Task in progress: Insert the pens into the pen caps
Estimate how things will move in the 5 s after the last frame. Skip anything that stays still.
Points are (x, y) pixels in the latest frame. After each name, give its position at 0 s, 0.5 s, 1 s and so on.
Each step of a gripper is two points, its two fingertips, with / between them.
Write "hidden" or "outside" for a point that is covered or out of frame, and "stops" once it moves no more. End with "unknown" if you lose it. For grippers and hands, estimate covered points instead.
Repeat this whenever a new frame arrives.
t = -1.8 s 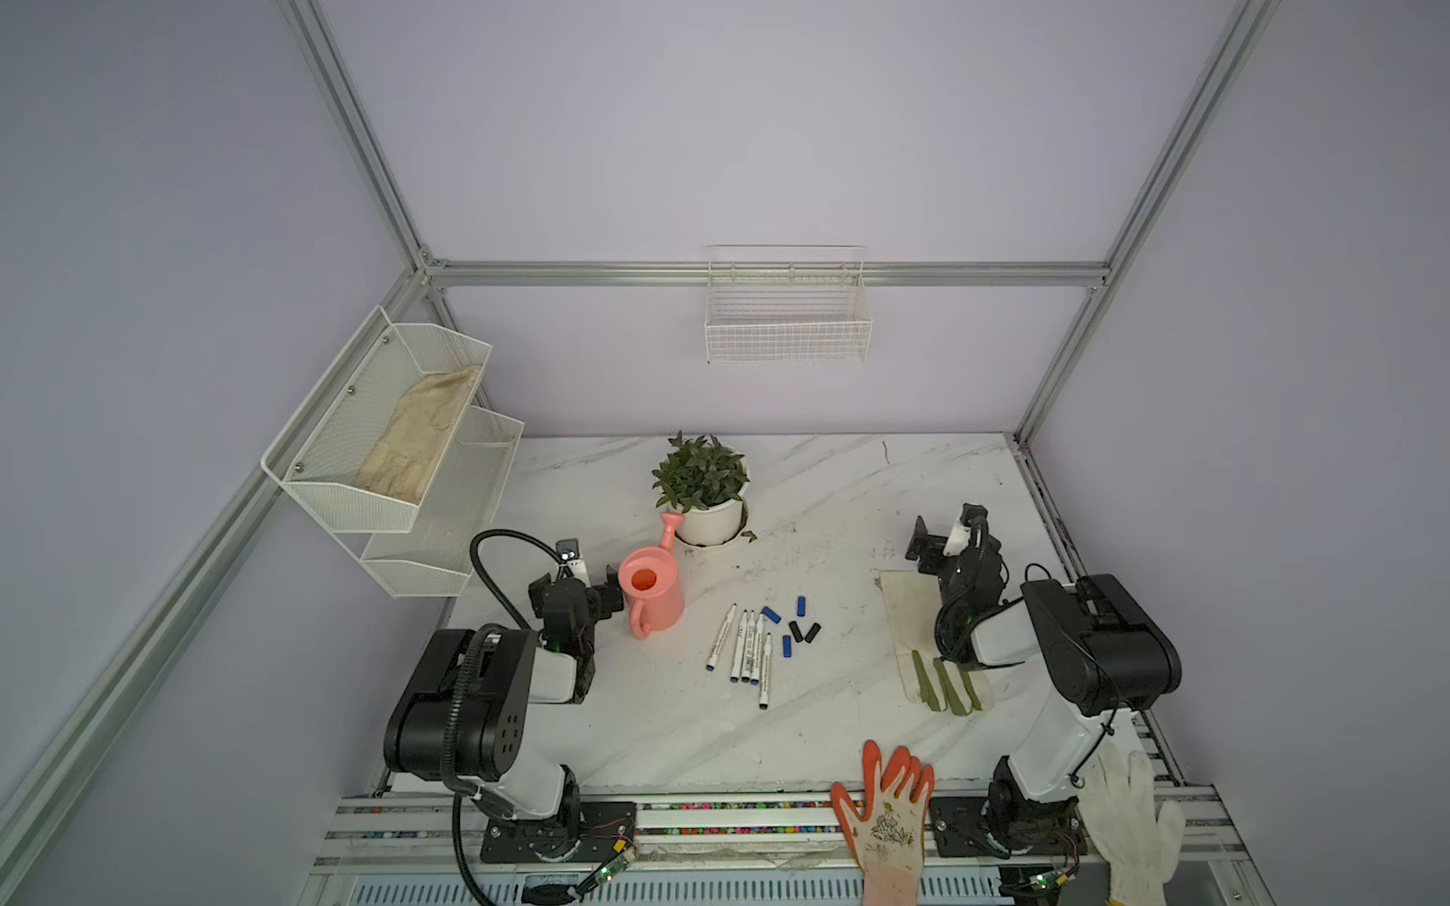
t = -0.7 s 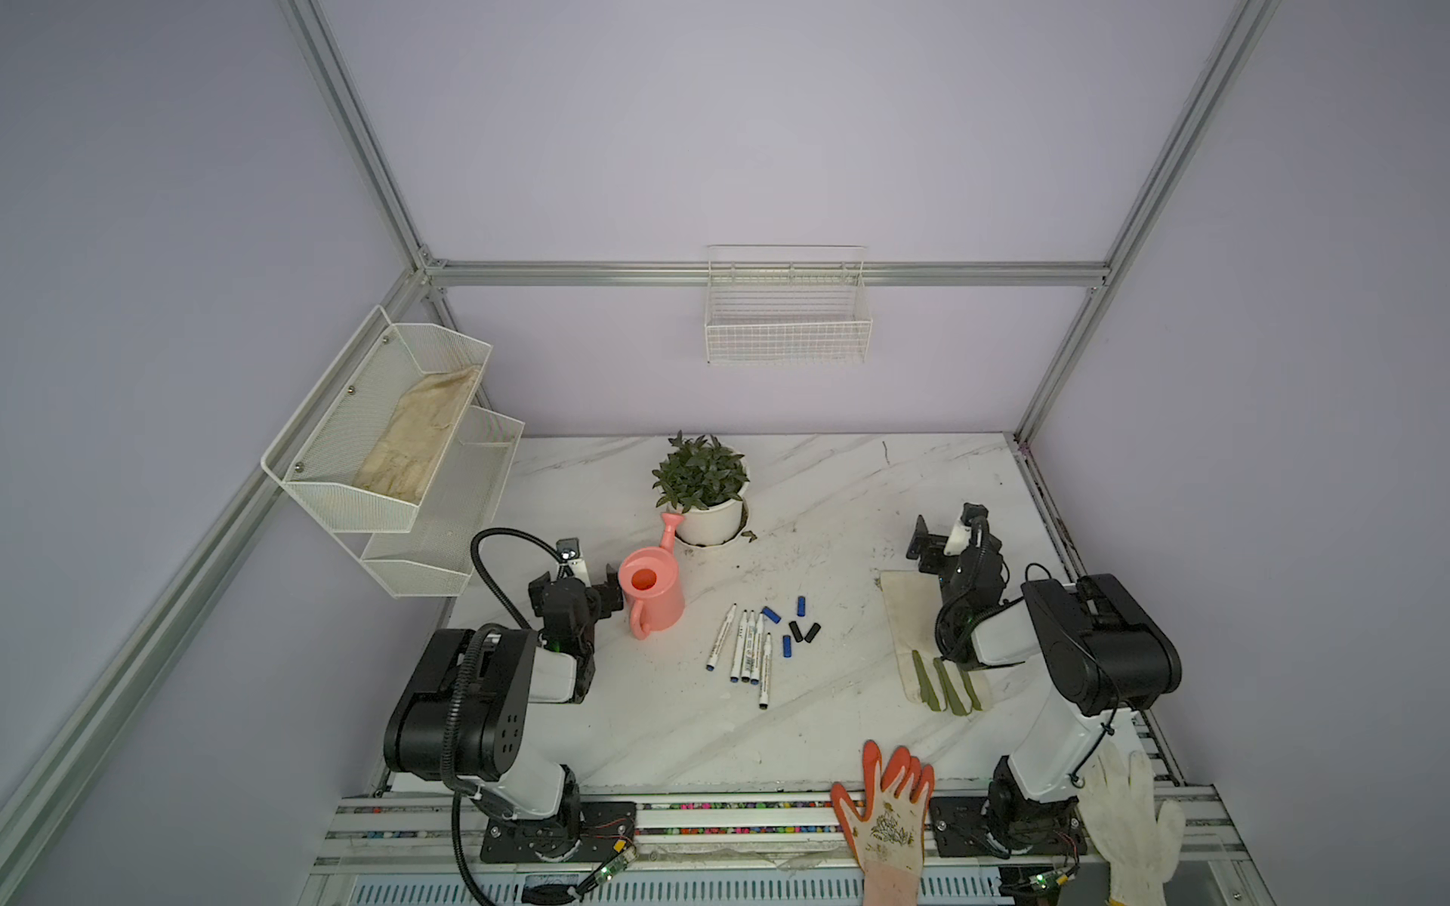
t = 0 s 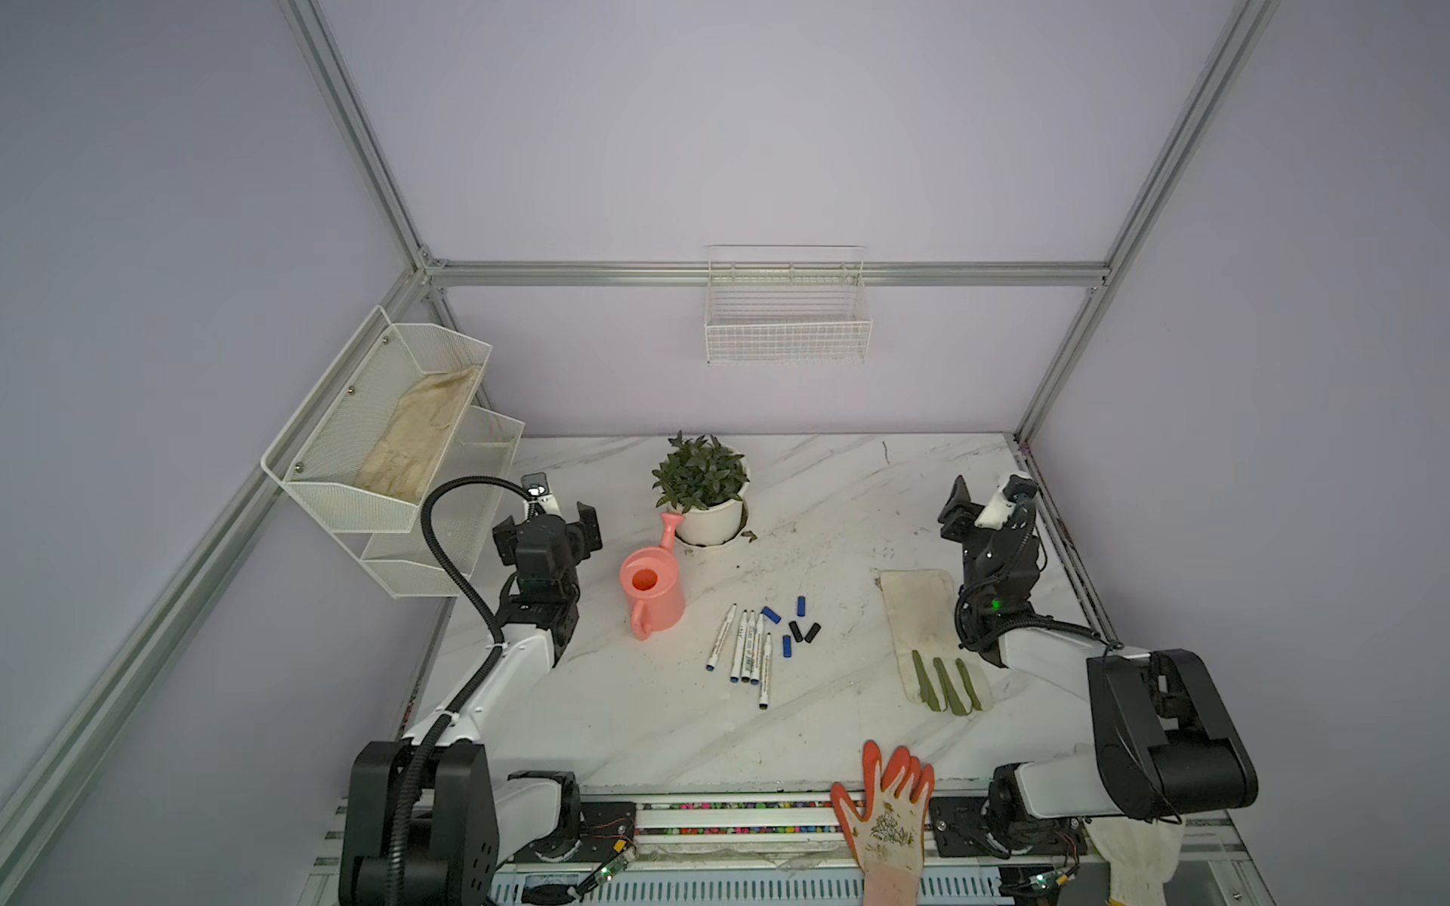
pink watering can: (652, 582) (652, 582) (652, 582) (627, 568) (618, 565) stops
white marker pen: (721, 636) (721, 636) (721, 636) (721, 636) hidden hidden hidden (754, 546) (764, 530) stops
robot's left gripper: (518, 518)/(579, 507) (710, 564)/(762, 594) (716, 588)/(765, 613) (673, 586)/(725, 598) (674, 614)/(724, 630) (691, 640)/(724, 656) (709, 640)/(713, 642) (751, 560)/(755, 561) (767, 541)/(770, 543) stops
robot's right gripper: (957, 479)/(995, 489) (969, 465)/(1003, 481) (937, 473)/(971, 486) (925, 479)/(959, 490) (921, 483)/(956, 494) (921, 485)/(952, 495) (920, 487)/(946, 495) (797, 507)/(817, 504) (770, 517)/(785, 513) (772, 501)/(787, 495) (760, 512)/(774, 507)

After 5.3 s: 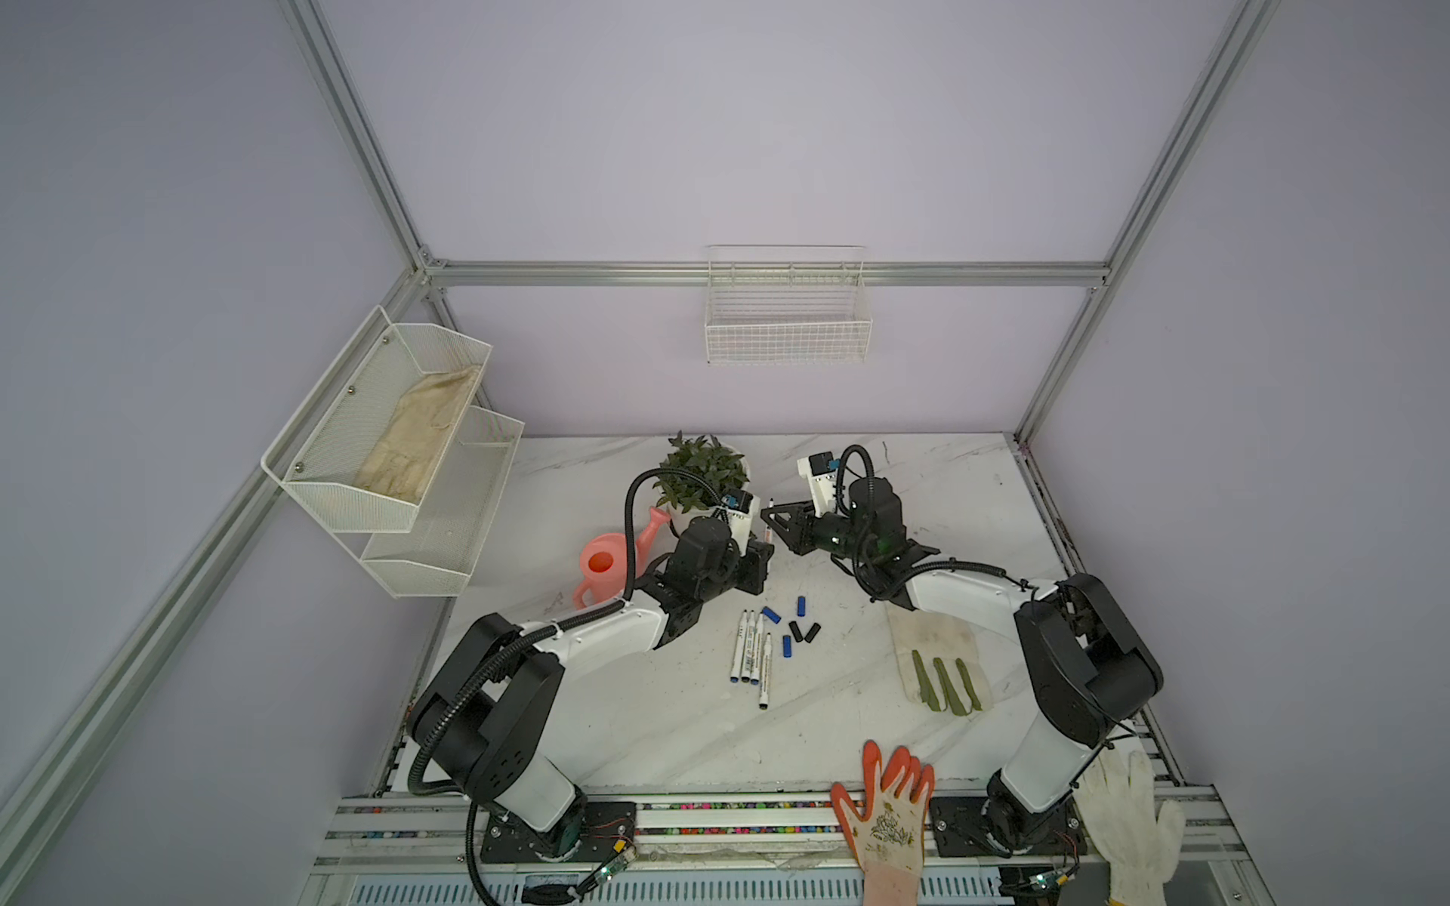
blue pen cap: (800, 605) (800, 605) (800, 605) (800, 605) (800, 605) hidden hidden (804, 489) (786, 494) (783, 507) (782, 514)
robot's left gripper: (769, 548)/(772, 549) (759, 544)/(781, 551) (762, 546)/(776, 551) (761, 547)/(766, 548) (736, 538)/(740, 539) (737, 544)/(741, 545) (737, 545)/(741, 546) (764, 564)/(769, 565) (779, 573)/(783, 575) stops
robot's right gripper: (761, 514)/(767, 512) (758, 519)/(763, 517) (759, 520)/(763, 518) (767, 520)/(780, 517) (783, 577)/(805, 573) (791, 604)/(812, 599) (788, 597)/(794, 596) (818, 502)/(824, 502) (784, 481)/(788, 481) (778, 496)/(782, 496) (775, 503)/(779, 502)

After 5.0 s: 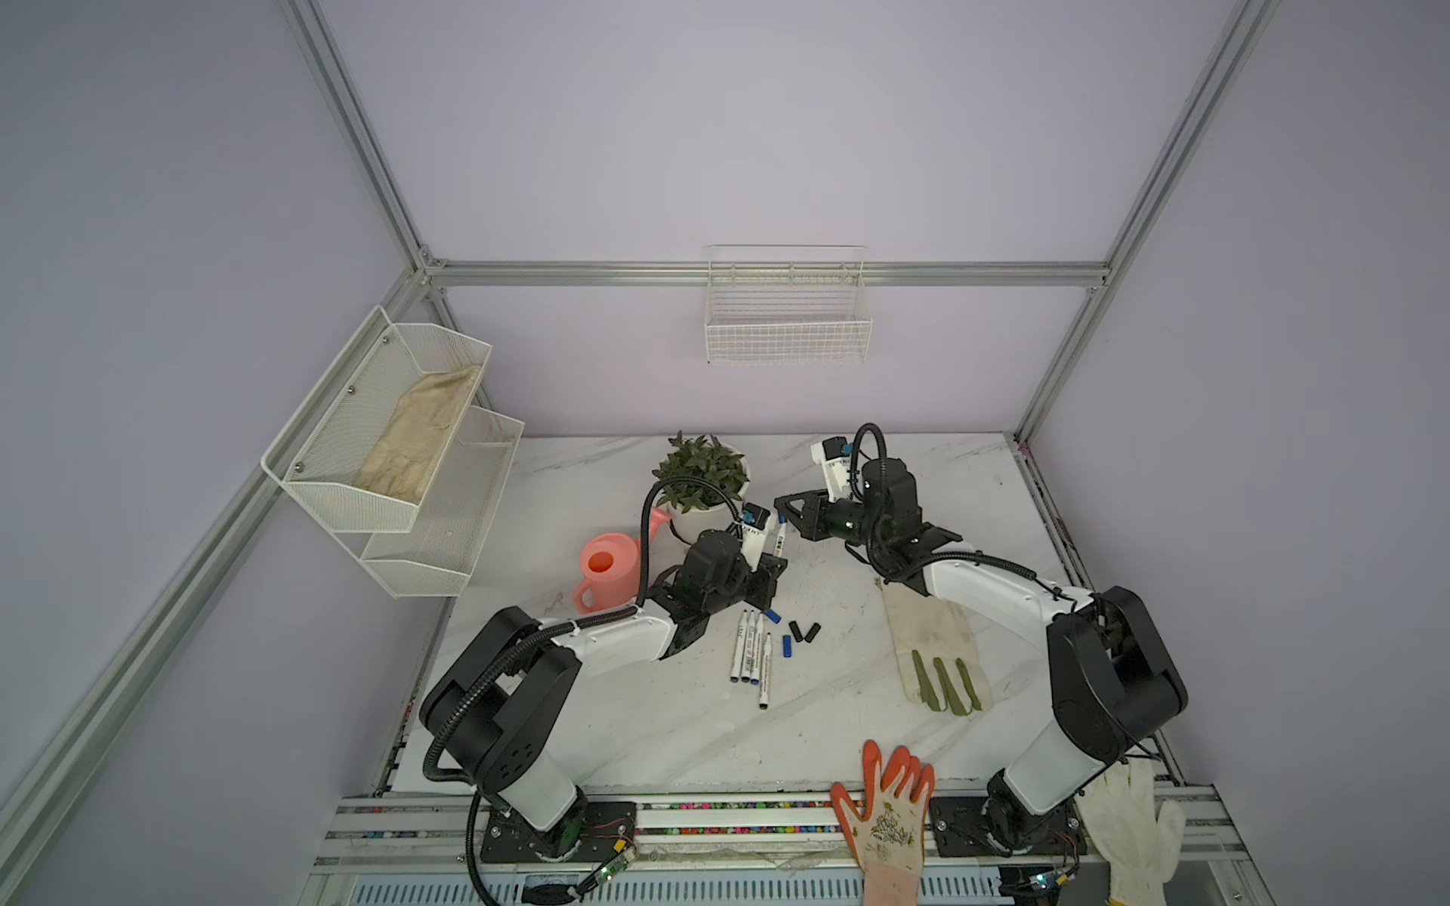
robot's left gripper: (781, 562)/(785, 564) (780, 554)/(784, 556) (780, 557)/(784, 559) (777, 552)/(781, 555) (779, 545)/(783, 548) (781, 537)/(785, 541) (783, 530)/(787, 533) stops
robot's right gripper: (775, 503)/(779, 502) (776, 504)/(780, 503) (776, 510)/(780, 508) (780, 511)/(783, 509) (783, 506)/(786, 504) (784, 501)/(787, 498) (788, 498)/(793, 493) (791, 485)/(803, 476) (789, 483)/(800, 473) (786, 486)/(795, 478) (778, 494)/(785, 487)

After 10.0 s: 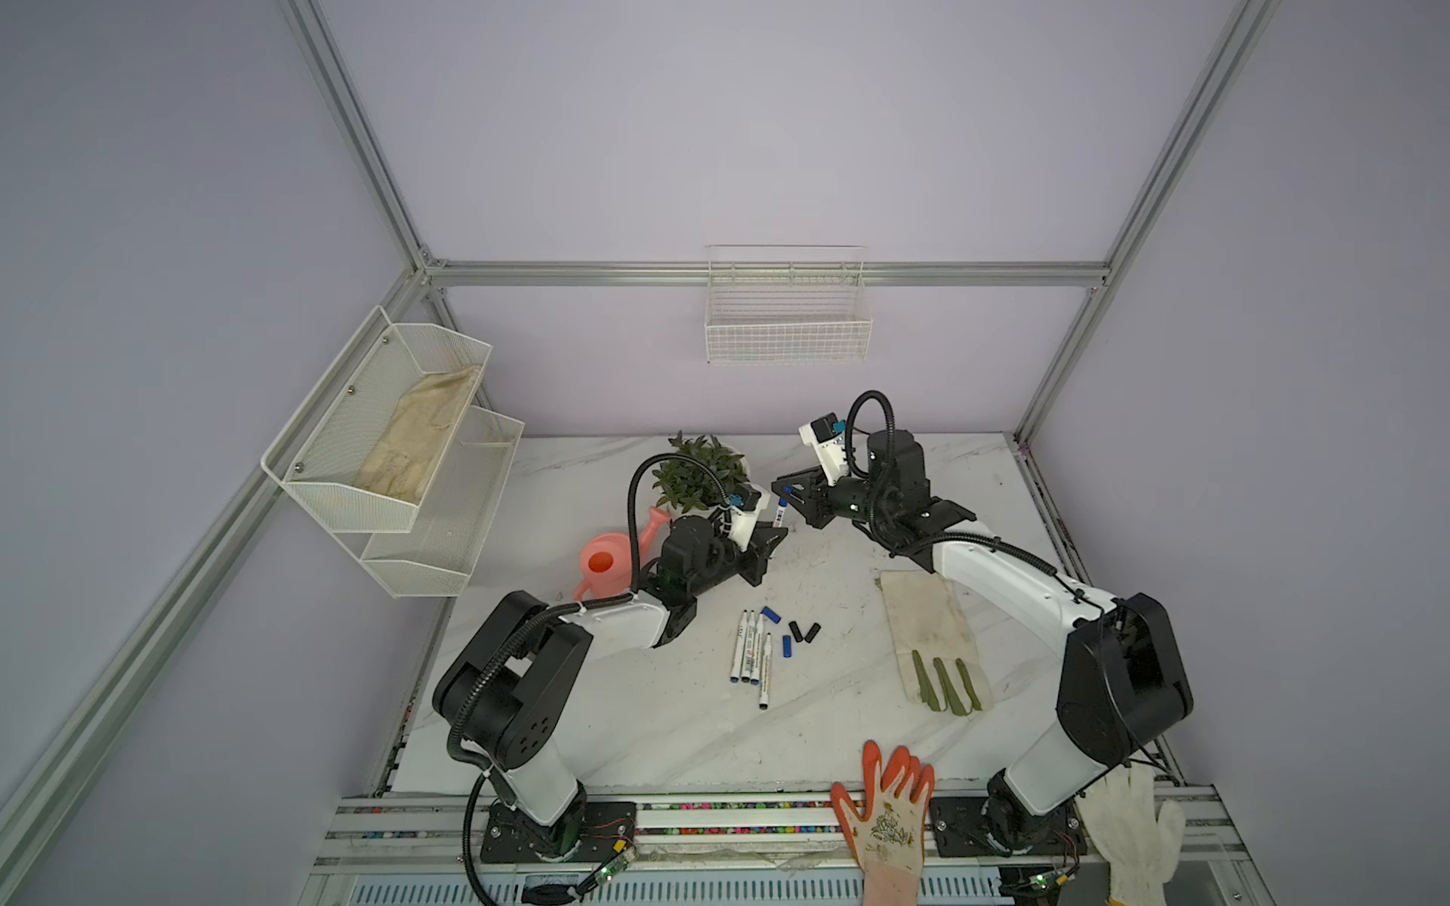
robot's right gripper: (772, 496)/(776, 493) (771, 492)/(776, 490) (778, 488)/(783, 486) (780, 479)/(785, 477) (784, 478)/(788, 476) (784, 492)/(788, 491) (779, 503)/(790, 501) (810, 454)/(827, 454) (831, 456)/(848, 459) (834, 468)/(850, 471) (836, 473)/(851, 476)

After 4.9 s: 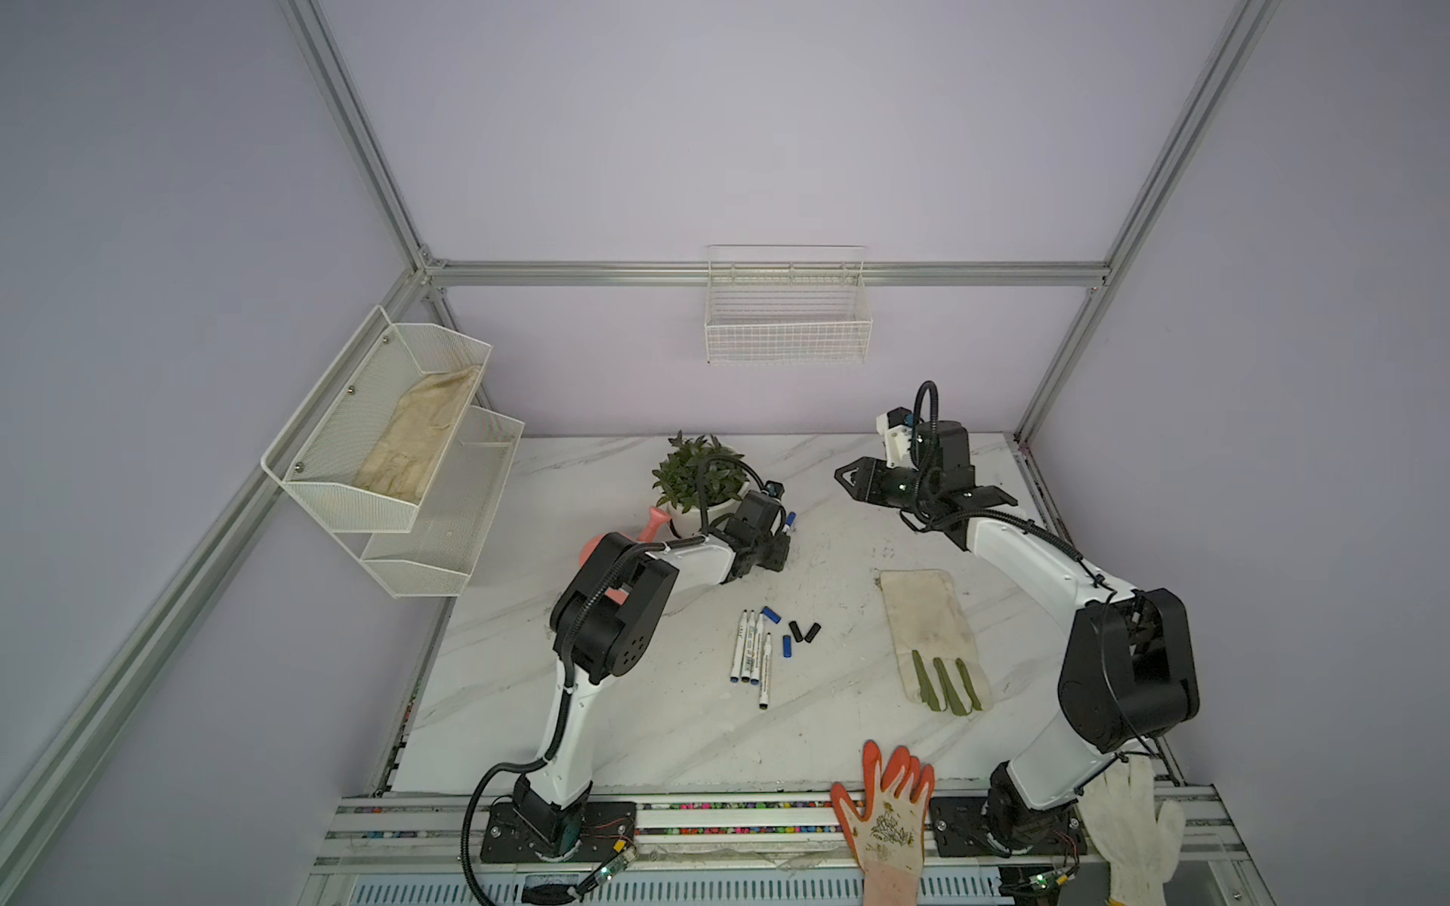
white marker pen: (739, 646) (739, 646) (739, 646) (739, 646) (739, 646) (739, 646) (735, 646) (727, 638) (750, 546) (763, 526) (768, 523)
robot's left gripper: (768, 541)/(782, 545) (757, 529)/(786, 540) (726, 609)/(754, 626) (716, 628)/(743, 643) (712, 633)/(738, 648) (713, 639)/(740, 654) (711, 643)/(735, 657) (718, 639)/(722, 641) (751, 550)/(755, 551) (767, 531)/(771, 532) (770, 527)/(773, 528)
robot's right gripper: (836, 473)/(851, 476) (838, 472)/(854, 475) (838, 472)/(854, 475) (838, 475)/(853, 478) (838, 476)/(853, 479) (838, 479)/(853, 482) (839, 479)/(854, 482) (841, 478)/(856, 481) (768, 519)/(781, 514) (761, 514)/(773, 509) (771, 505)/(784, 501)

